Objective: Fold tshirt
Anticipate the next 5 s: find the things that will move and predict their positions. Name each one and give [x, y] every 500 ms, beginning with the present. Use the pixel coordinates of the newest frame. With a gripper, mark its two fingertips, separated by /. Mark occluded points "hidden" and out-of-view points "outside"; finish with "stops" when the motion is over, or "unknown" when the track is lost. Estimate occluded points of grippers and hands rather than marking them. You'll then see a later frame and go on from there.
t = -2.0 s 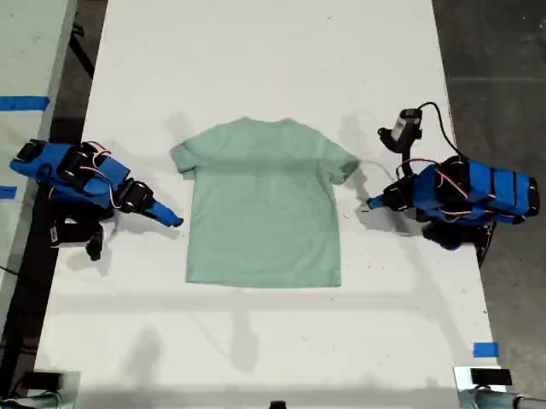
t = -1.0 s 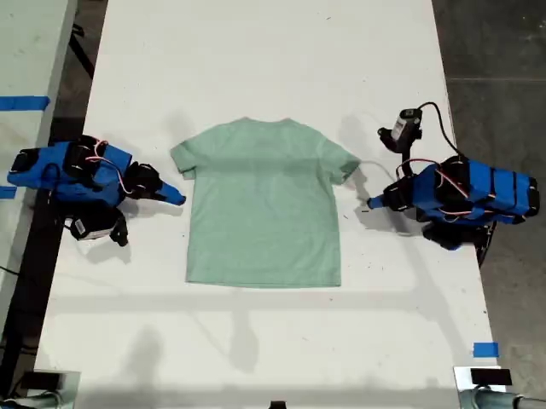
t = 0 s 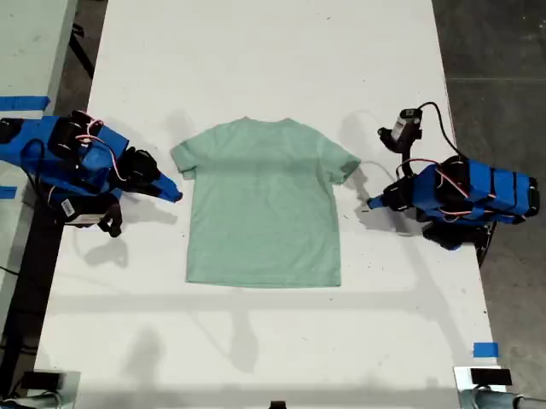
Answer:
robot's left gripper: [177, 200]/[177, 200] [194, 201]/[194, 200] [205, 200]/[205, 200] [208, 201]/[209, 201] [209, 202]/[209, 202] [210, 204]/[210, 204] [210, 204]/[210, 204] [210, 204]/[210, 204] [209, 204]/[209, 204] [204, 203]/[204, 203] [204, 203]/[204, 203]
robot's right gripper: [371, 204]/[370, 204] [371, 204]/[370, 204] [369, 203]/[368, 203] [369, 159]/[368, 159] [376, 149]/[376, 149] [374, 149]/[364, 153] [362, 149]/[344, 155] [359, 148]/[341, 154] [363, 147]/[346, 153] [363, 156]/[357, 159] [363, 154]/[362, 155]

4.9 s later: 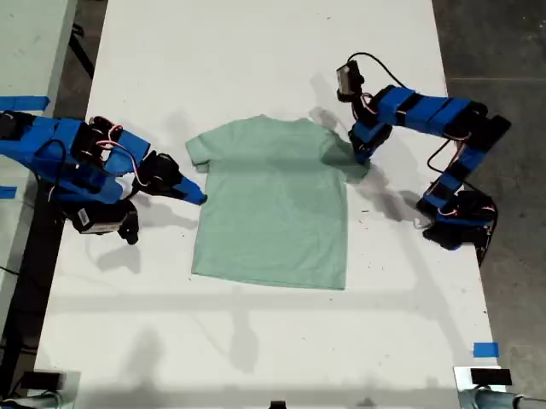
mint green t-shirt: [275, 201] [274, 201] [268, 203] [267, 204] [267, 204] [267, 204] [267, 204] [267, 203] [262, 200] stops
robot's left gripper: [204, 203]/[204, 203] [204, 203]/[204, 203] [204, 203]/[204, 203] [204, 201]/[204, 201] [201, 167]/[212, 163] [175, 138]/[190, 135] [182, 137]/[199, 137] [186, 138]/[202, 139] [189, 129]/[190, 129] [201, 118]/[201, 118] [265, 147]/[267, 148]
robot's right gripper: [365, 157]/[364, 158] [343, 142]/[342, 143] [294, 156]/[293, 156] [288, 160]/[272, 168] [318, 169]/[299, 181] [338, 179]/[318, 191] [342, 180]/[322, 193] [343, 181]/[324, 193] [349, 182]/[330, 194] stops

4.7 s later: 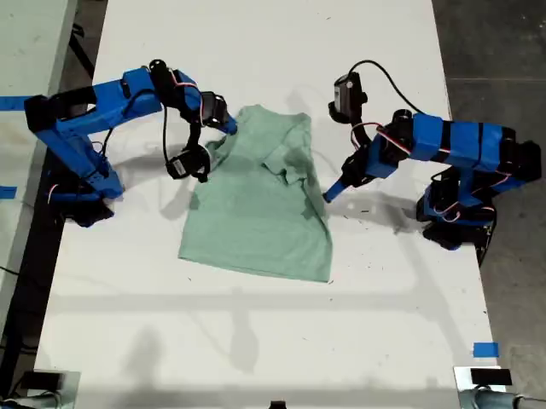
mint green t-shirt: [260, 199] [261, 200] [261, 201] [261, 201] [263, 201] [270, 203] [277, 204] [277, 207] [270, 210] stops
robot's left gripper: [230, 129]/[230, 129] [265, 146]/[285, 149] [242, 163]/[263, 168] [225, 230]/[243, 232] [224, 237]/[241, 239] [221, 236]/[238, 238] [220, 236]/[238, 238] [220, 237]/[238, 239] [220, 237]/[238, 240] [220, 238]/[238, 240] [190, 244]/[212, 244]
robot's right gripper: [351, 183]/[332, 194] [351, 184]/[332, 195] [351, 201]/[334, 213] [342, 238]/[327, 249] [340, 250]/[326, 260] [326, 259]/[319, 264] [346, 253]/[345, 253] [346, 251]/[346, 251] [289, 264]/[288, 265] [284, 245]/[272, 257] [333, 225]/[325, 231]

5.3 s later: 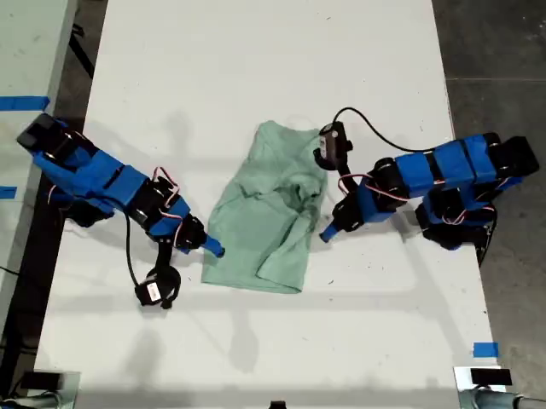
robot's left gripper: [190, 251]/[213, 253] [199, 268]/[222, 271] [203, 275]/[225, 278] [202, 275]/[208, 275] [193, 266]/[194, 266] [233, 269]/[234, 270] [247, 272]/[268, 279] [215, 258]/[237, 265] [199, 256]/[218, 256] [205, 256]/[225, 255] [219, 261]/[239, 260]
robot's right gripper: [339, 225]/[327, 233] [339, 225]/[328, 233] [341, 226]/[329, 235] [344, 229]/[332, 237] [345, 229]/[334, 237] [346, 231]/[334, 239] [346, 232]/[334, 240] [337, 243]/[325, 252] [304, 270]/[292, 280] [296, 274]/[283, 284] [291, 275]/[276, 283]

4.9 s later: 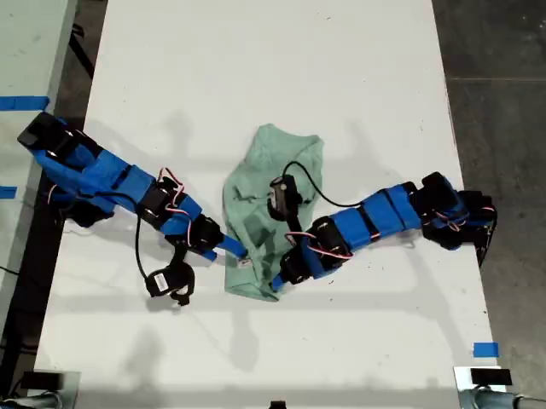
mint green t-shirt: [270, 210] [270, 210] [270, 210] [269, 210] [263, 221] [250, 234] [252, 220] [254, 209] stops
robot's left gripper: [218, 260]/[239, 259] [220, 264]/[239, 264] [229, 280]/[244, 281] [225, 277]/[232, 278] [227, 296]/[228, 296] [216, 294]/[217, 294] [237, 204]/[237, 204] [225, 150]/[248, 144] [201, 183]/[214, 179] [186, 210]/[186, 210] [176, 223]/[186, 218]
robot's right gripper: [292, 275]/[277, 284] [290, 275]/[276, 283] [286, 278]/[273, 286] [283, 279]/[271, 286] [281, 289]/[280, 290] [281, 283]/[280, 284] [275, 205]/[274, 206] [304, 147]/[277, 152] [342, 175]/[329, 180] [373, 205]/[372, 205] [369, 210]/[369, 210]

